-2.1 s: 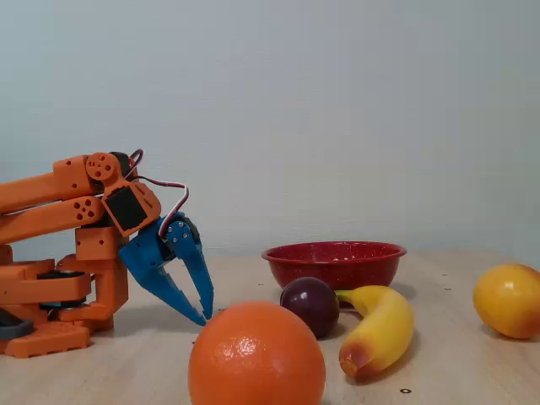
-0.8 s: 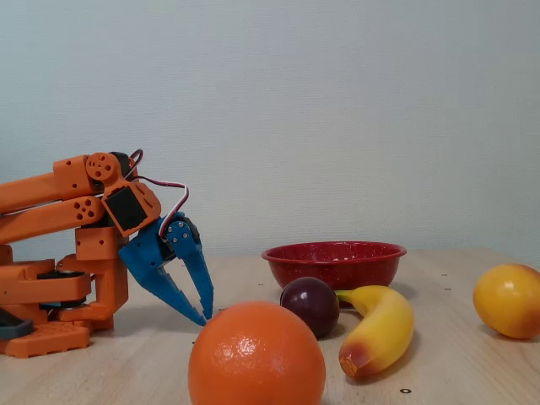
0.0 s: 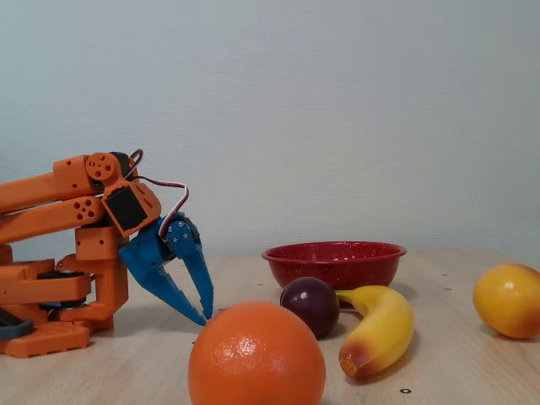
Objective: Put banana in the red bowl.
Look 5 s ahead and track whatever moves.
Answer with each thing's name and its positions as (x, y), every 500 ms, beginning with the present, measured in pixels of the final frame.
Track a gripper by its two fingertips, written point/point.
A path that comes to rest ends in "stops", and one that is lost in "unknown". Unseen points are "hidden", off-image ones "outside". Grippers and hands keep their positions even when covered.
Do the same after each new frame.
gripper: (198, 330)/(198, 330) (197, 312)/(197, 312) (196, 287)/(196, 287) (205, 273)/(205, 273) (241, 249)/(241, 249) (296, 240)/(296, 240) (316, 270)/(332, 266) (317, 291)/(351, 288) (341, 302)/(379, 300) (349, 303)/(387, 300) (351, 294)/(399, 289)

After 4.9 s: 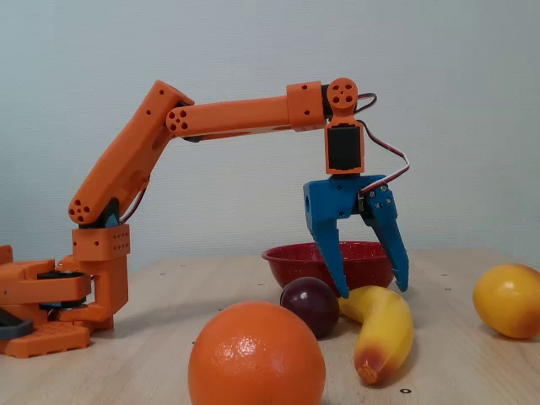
yellow banana: (381, 329) (386, 328) (387, 328) (393, 328) (399, 328) (401, 328) (400, 328) (400, 328) (401, 309) (398, 242) (369, 206)
gripper: (346, 298)/(394, 294) (367, 293)/(414, 283) (360, 330)/(410, 325) (374, 341)/(425, 332) (378, 344)/(416, 337) (376, 344)/(413, 337) (376, 342)/(414, 336) (380, 338)/(418, 331) (383, 336)/(422, 328) (401, 270)/(439, 255) (369, 227)/(406, 209)

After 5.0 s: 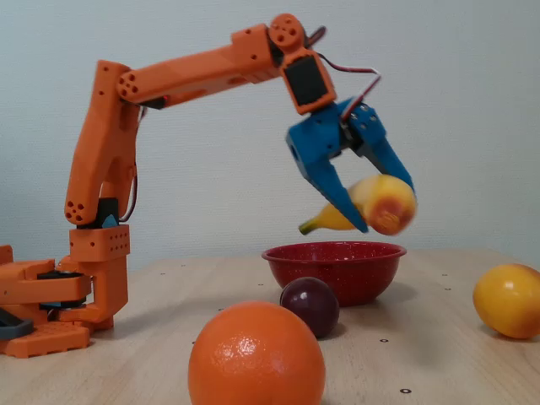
yellow banana: (369, 206) (303, 185) (255, 180) (251, 185) (273, 182) (295, 179) (305, 202) (307, 221) (309, 239) (304, 245) (315, 249)
gripper: (369, 227)/(406, 209) (309, 199)/(345, 178) (263, 201)/(296, 178) (271, 203)/(302, 179) (295, 194)/(318, 175) (300, 193)/(318, 178) (306, 222)/(325, 210) (296, 249)/(315, 241) (305, 243)/(331, 229) (320, 232)/(344, 215) (332, 223)/(332, 223)

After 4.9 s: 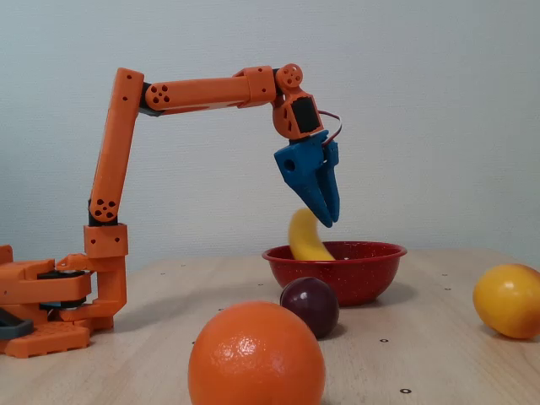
gripper: (329, 223)/(331, 222) (335, 209)/(335, 209) (312, 175)/(312, 175) (267, 200)/(267, 200) (223, 275)/(223, 275) (206, 324)/(206, 324) (204, 322)/(204, 322) (202, 326)/(202, 326) stops

